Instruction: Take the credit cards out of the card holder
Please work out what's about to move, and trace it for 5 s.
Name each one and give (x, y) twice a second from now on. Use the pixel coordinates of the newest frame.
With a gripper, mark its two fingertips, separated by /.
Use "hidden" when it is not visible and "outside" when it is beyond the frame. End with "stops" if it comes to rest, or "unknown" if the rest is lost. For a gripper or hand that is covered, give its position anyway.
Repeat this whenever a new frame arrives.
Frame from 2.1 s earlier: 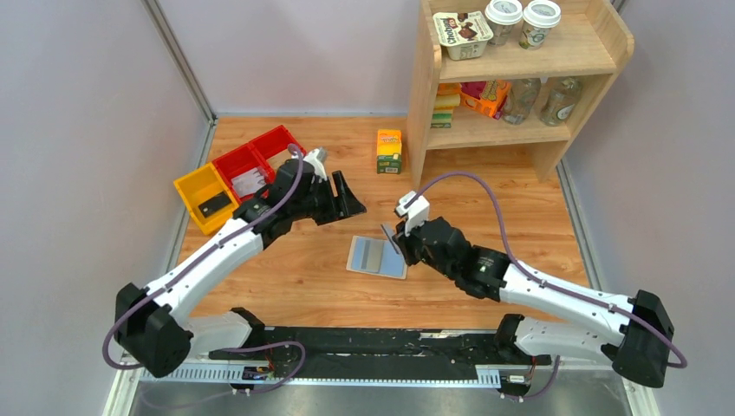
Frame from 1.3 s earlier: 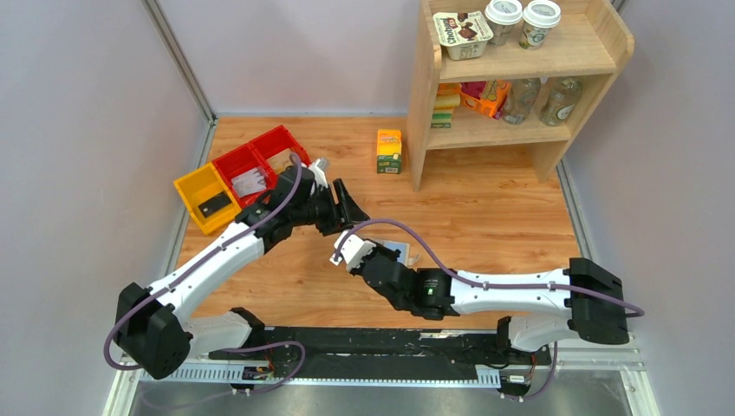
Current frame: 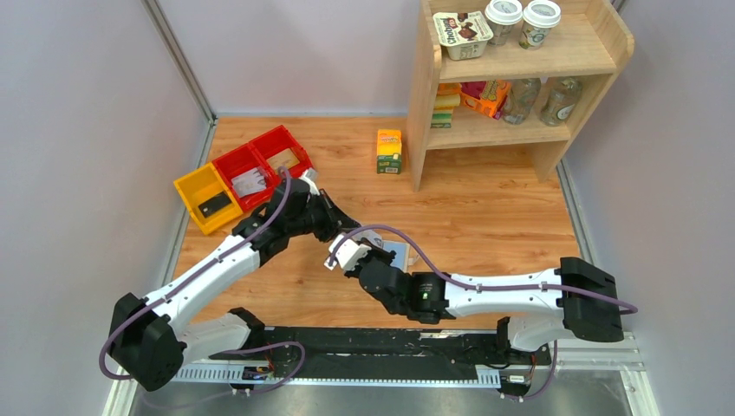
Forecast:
silver credit card: (369, 239) (348, 228) (303, 210) (253, 181) (251, 181) (250, 182) hidden (249, 183) stops
robot's left gripper: (359, 225)/(359, 225) (342, 218)/(342, 218) (294, 203)/(294, 203) (245, 178)/(245, 178) (246, 164)/(246, 164) (238, 179)/(250, 170) (240, 177)/(255, 167) (316, 229)/(332, 225) (342, 245)/(354, 242) stops
robot's right gripper: (363, 241)/(363, 241) (359, 245)/(385, 222) (391, 227)/(419, 220) (414, 217)/(446, 215) (416, 224)/(448, 217) (415, 225)/(446, 218) (406, 234)/(436, 227) (383, 251)/(405, 246) (385, 259)/(407, 254) (383, 248)/(409, 239) (367, 266)/(394, 251)

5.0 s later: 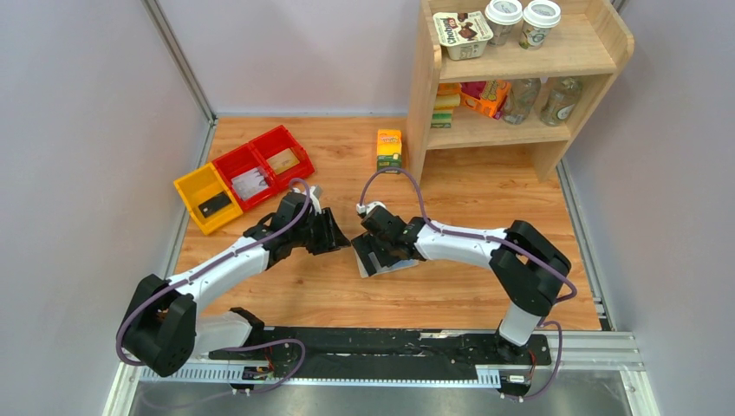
robot's left gripper: (340, 247)/(350, 243) (341, 248)/(351, 244) (362, 246)/(366, 245) (369, 256)/(370, 256) stops
robot's right gripper: (369, 267)/(396, 252) (374, 263)/(397, 251) (381, 257)/(397, 251) (383, 256)/(396, 251) (401, 248)/(417, 244) (405, 229)/(421, 226) (388, 246)/(396, 245) (387, 243)/(390, 244) (385, 247)/(387, 247) (389, 247)/(389, 247) (398, 244)/(398, 244)

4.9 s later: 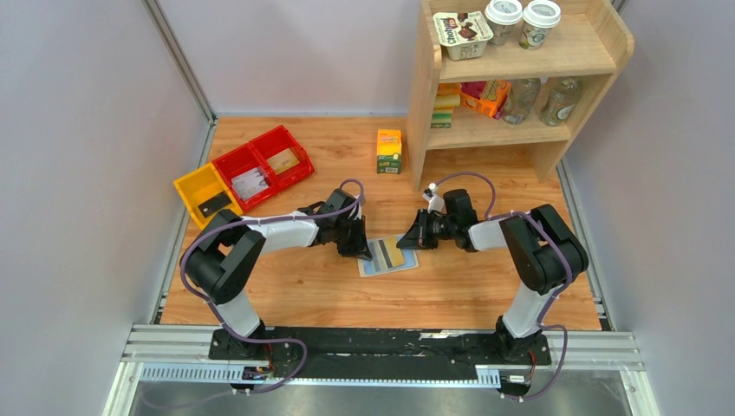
gold credit card: (390, 253) (390, 253) (402, 248) (405, 239) (384, 240) hidden hidden (361, 234) (334, 229) (269, 211) (255, 178)
robot's left gripper: (371, 258)/(371, 258) (371, 258)/(371, 258) (371, 258)/(371, 258) (358, 254)/(371, 252) (345, 223)/(365, 213) (351, 228)/(368, 215) (352, 238)/(366, 226) (362, 228)/(362, 228) (326, 220)/(326, 220) (261, 207)/(261, 207) (244, 183)/(244, 183)
robot's right gripper: (398, 244)/(398, 244) (394, 246)/(396, 247) (406, 241)/(406, 241) (416, 233)/(416, 233) (389, 238)/(389, 238) (372, 243)/(372, 243) (369, 239)/(369, 239) (366, 242)/(366, 242) (365, 245)/(388, 226) (384, 256)/(409, 243) (384, 259)/(408, 246)

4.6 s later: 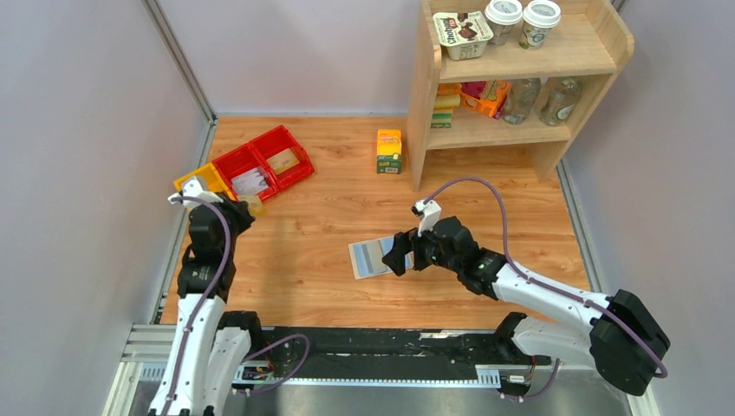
gold credit card: (250, 206) (257, 167) (271, 144) (279, 156) (282, 162) (284, 163) hidden (284, 163) stops
robot's left gripper: (244, 203)/(244, 203) (249, 166)/(249, 166) (266, 140)/(266, 140) (279, 148)/(280, 147) (274, 157)/(282, 148) (279, 152)/(295, 142) (278, 204)/(299, 199) (292, 241)/(312, 238) (311, 243)/(331, 241) (311, 243)/(331, 241) (319, 244)/(338, 241)
robot's right gripper: (383, 259)/(407, 246) (384, 257)/(408, 244) (386, 254)/(411, 241) (387, 254)/(412, 242) (388, 254)/(413, 241) (385, 249)/(413, 237) (367, 262)/(393, 246) (367, 273)/(392, 255) (369, 273)/(392, 257) (366, 271)/(390, 255) (374, 265)/(388, 257)

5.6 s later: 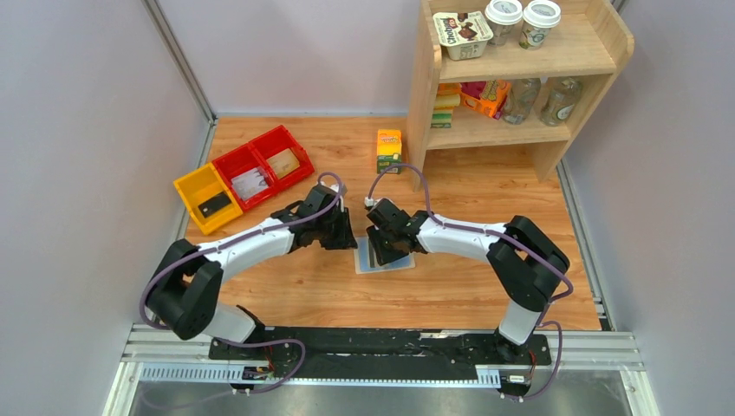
robot's left gripper: (352, 246)/(357, 246) (367, 253)/(370, 253) stops
robot's right gripper: (380, 260)/(388, 257) (380, 260)/(388, 257) (392, 256)/(400, 254) (419, 238)/(435, 237) (389, 245)/(398, 245) (384, 249)/(390, 250) (388, 249)/(389, 249) (385, 250)/(387, 251) (382, 247)/(383, 248) (388, 249)/(388, 249) (392, 249)/(392, 249)

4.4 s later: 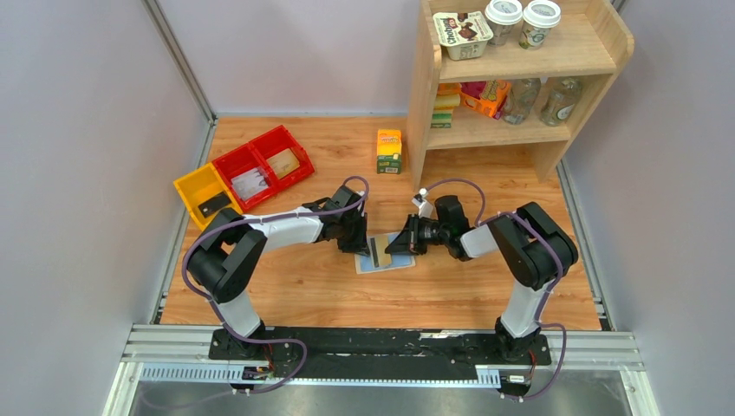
gold credit card: (380, 252) (385, 252) (384, 252) (385, 251) (393, 249) (404, 242) (394, 237) hidden (370, 232) (364, 230) (348, 227)
robot's left gripper: (369, 254)/(369, 254) (370, 254)/(370, 254) (370, 254)/(370, 254) (370, 254)/(370, 254) (370, 254)/(370, 254) (362, 255)/(365, 255) (341, 230)/(362, 227) (342, 222)/(361, 212) (353, 231)/(369, 220) (365, 222)/(365, 222) (347, 217)/(347, 217)
robot's right gripper: (386, 249)/(386, 249) (392, 249)/(392, 249) (391, 247)/(391, 247) (388, 249)/(389, 250) (398, 247)/(398, 247) (412, 239)/(412, 239) (401, 237)/(401, 237) (381, 242)/(381, 242) (376, 236)/(376, 236) (372, 240)/(372, 240) (377, 228)/(408, 209)

